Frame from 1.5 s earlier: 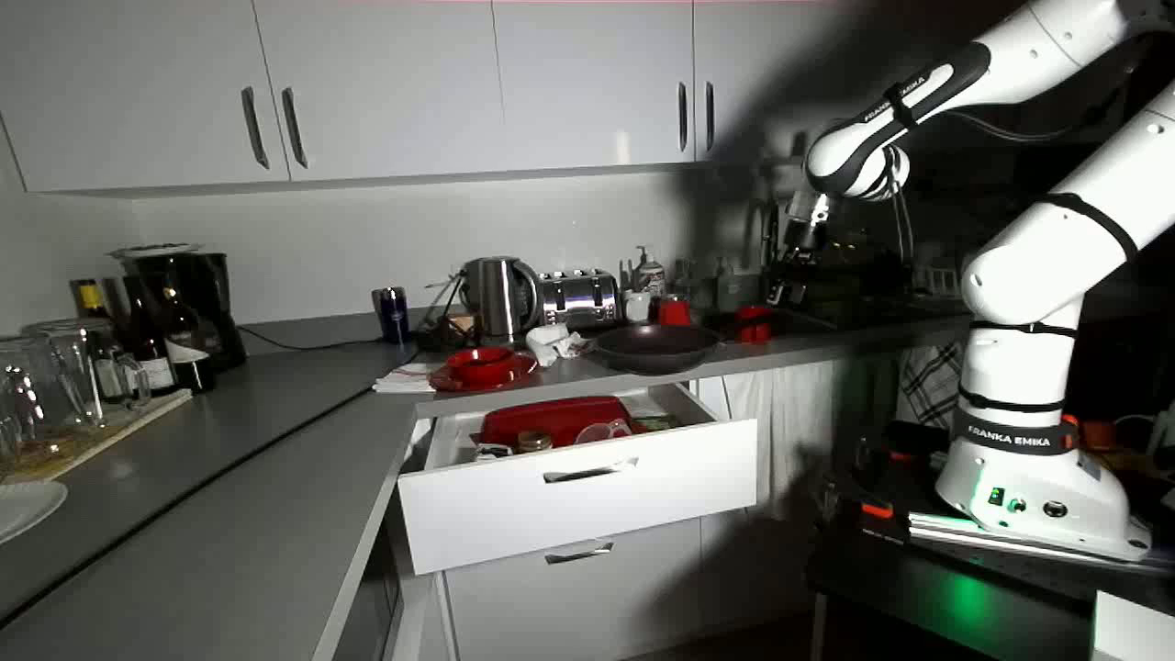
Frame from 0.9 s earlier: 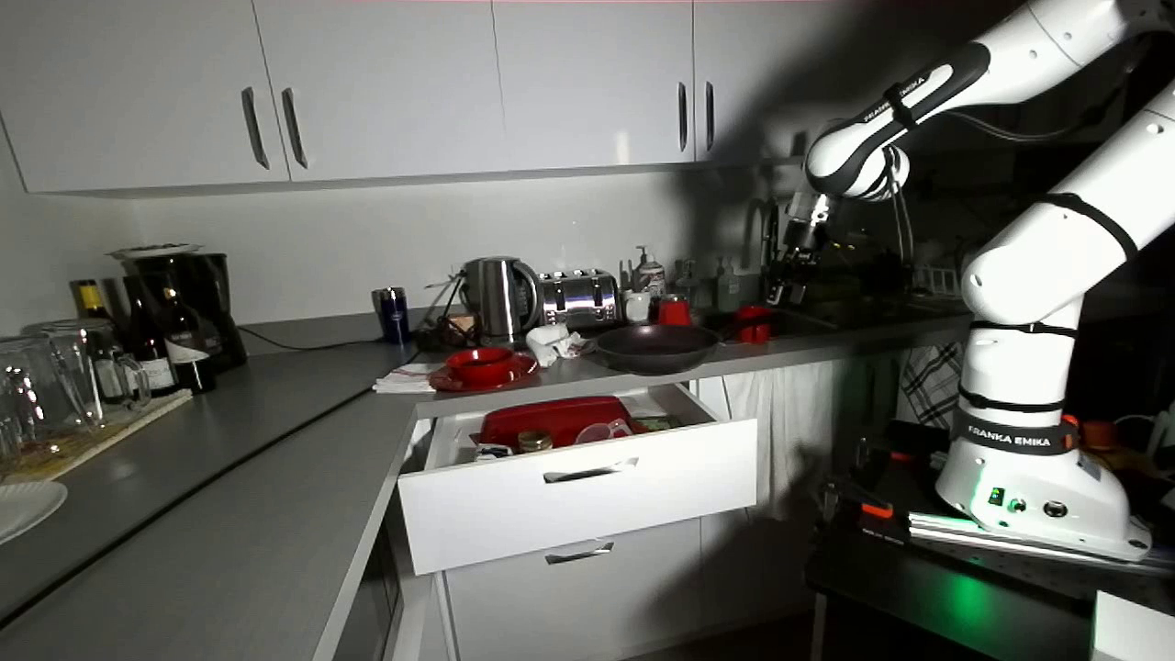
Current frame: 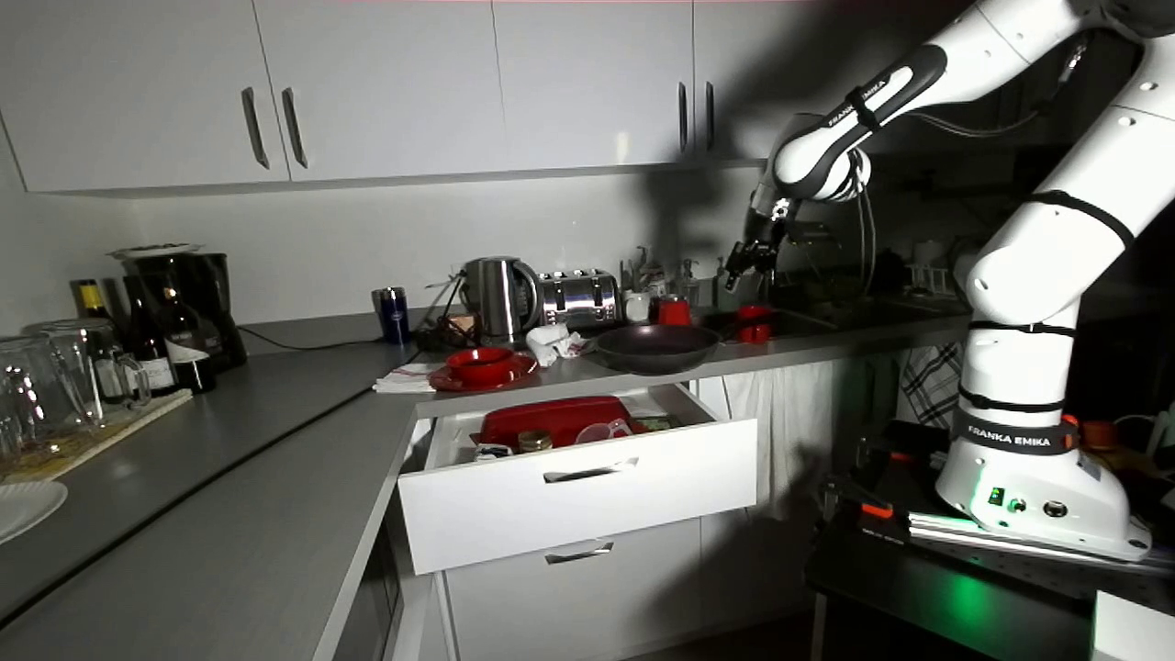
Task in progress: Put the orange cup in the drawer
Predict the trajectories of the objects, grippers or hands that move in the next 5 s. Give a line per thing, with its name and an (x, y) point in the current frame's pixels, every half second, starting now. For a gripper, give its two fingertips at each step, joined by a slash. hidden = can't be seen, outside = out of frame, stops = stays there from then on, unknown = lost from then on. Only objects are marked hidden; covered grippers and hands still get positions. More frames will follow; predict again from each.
gripper: (750, 288)/(729, 292) (744, 261)/(716, 263) (750, 256)/(720, 258) (754, 273)/(724, 276) (758, 289)/(727, 291) (755, 300)/(724, 302) (761, 303)/(731, 307) (768, 307)/(738, 311) (754, 307)/(727, 313) (743, 311)/(718, 316) (743, 314)/(718, 320)

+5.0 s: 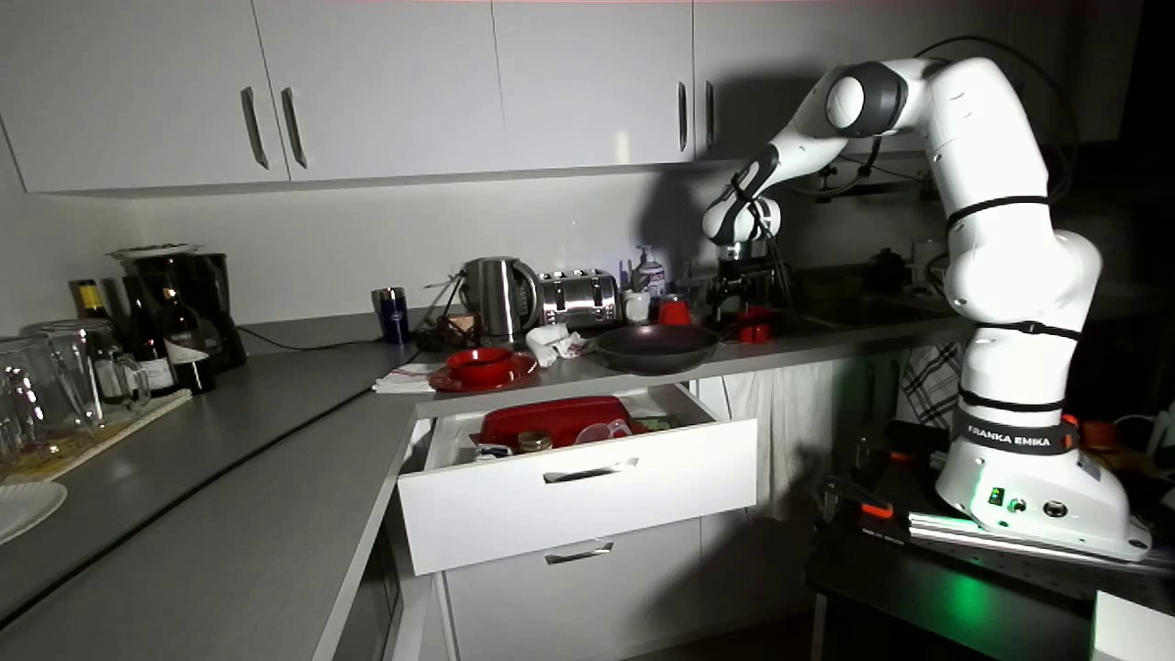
orange-red mug: (753, 325) (753, 325) (753, 325) (751, 325) (749, 325) (759, 323) (774, 320) (778, 311) (775, 293) (772, 275) (764, 258)
gripper: (743, 314)/(718, 320) (750, 315)/(724, 320) (745, 320)/(733, 323) (740, 320)/(737, 320) (740, 319)/(737, 320) (751, 318)/(748, 318) (766, 315)/(764, 315) (775, 301)/(772, 301) (781, 281)/(779, 282) (775, 265)/(773, 265) (753, 250)/(751, 251)

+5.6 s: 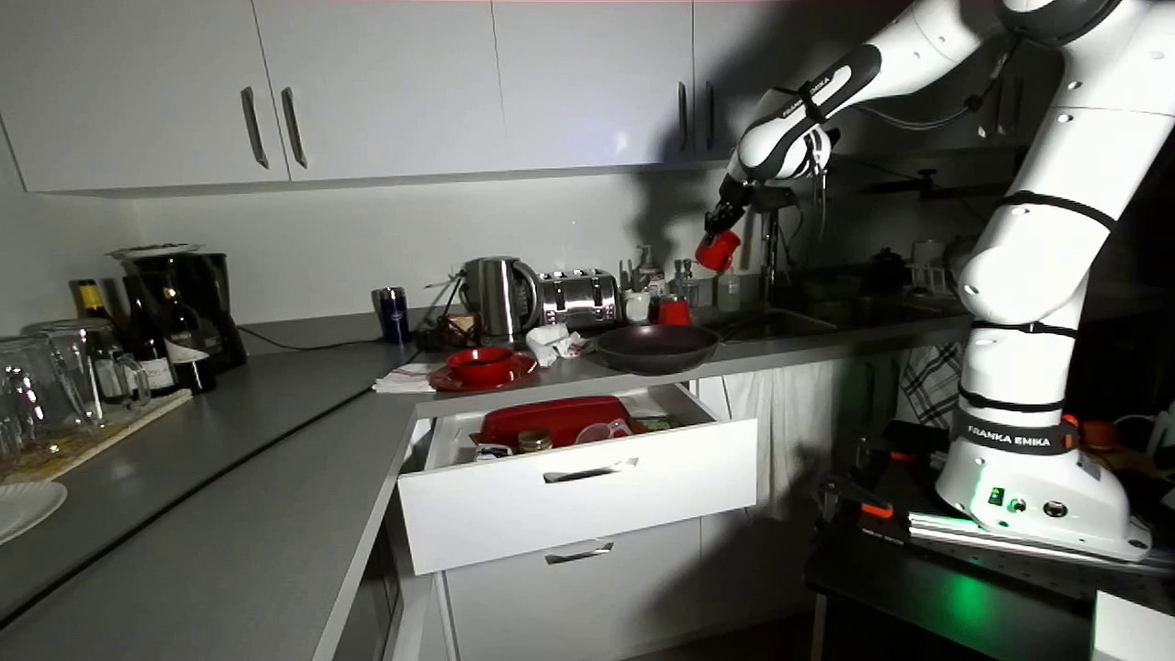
orange-red mug: (718, 252) (683, 265) (668, 281) (653, 297) (644, 307) (644, 309) (642, 329) (644, 362) (658, 379) (673, 395) (684, 412)
gripper: (710, 245)/(708, 245) (678, 259)/(677, 260) (662, 280)/(661, 281) (652, 299)/(652, 301) (646, 304)/(647, 305) (646, 304)/(647, 305) (645, 321)/(646, 323) (645, 363)/(646, 365) (659, 378)/(660, 380) (673, 391)/(674, 392) (683, 417)/(683, 418)

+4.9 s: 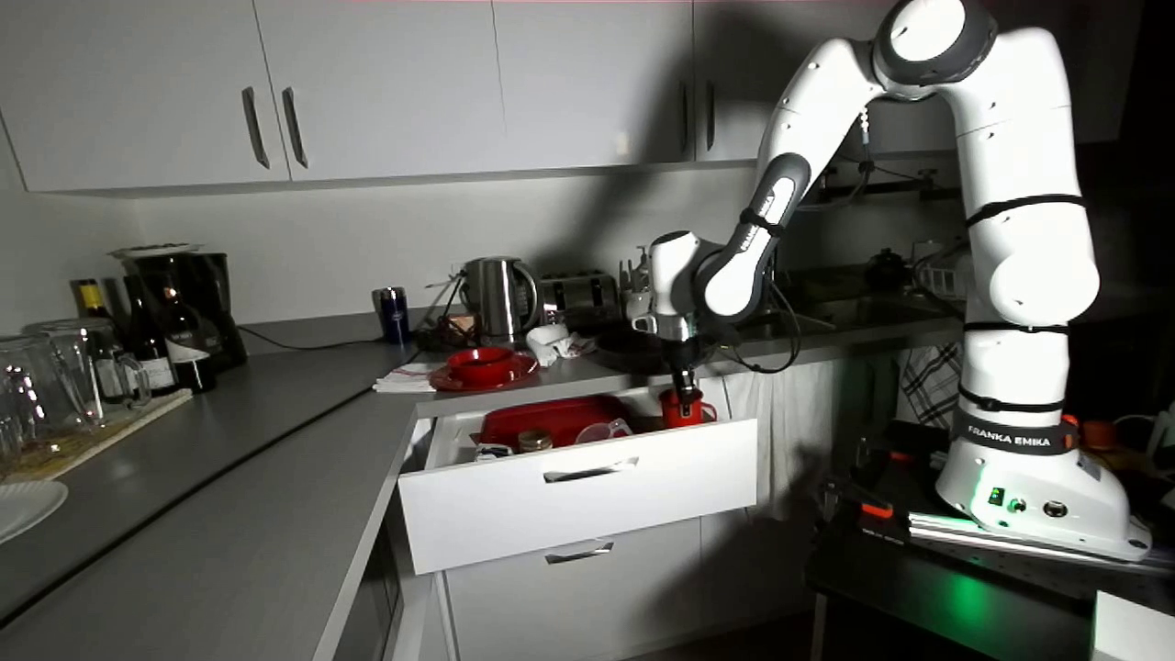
orange-red mug: (685, 411) (681, 420) (676, 426) (671, 431) (667, 433) (663, 441) (661, 447) hidden hidden hidden hidden
gripper: (683, 414)/(683, 416) (680, 423)/(680, 425) (672, 426)/(673, 428) (668, 432)/(669, 434) (667, 434)/(667, 435) (664, 431)/(666, 438) (660, 420)/(666, 439) (658, 416)/(665, 438) (649, 409)/(656, 431) (631, 363)/(636, 387) (640, 336)/(639, 359)

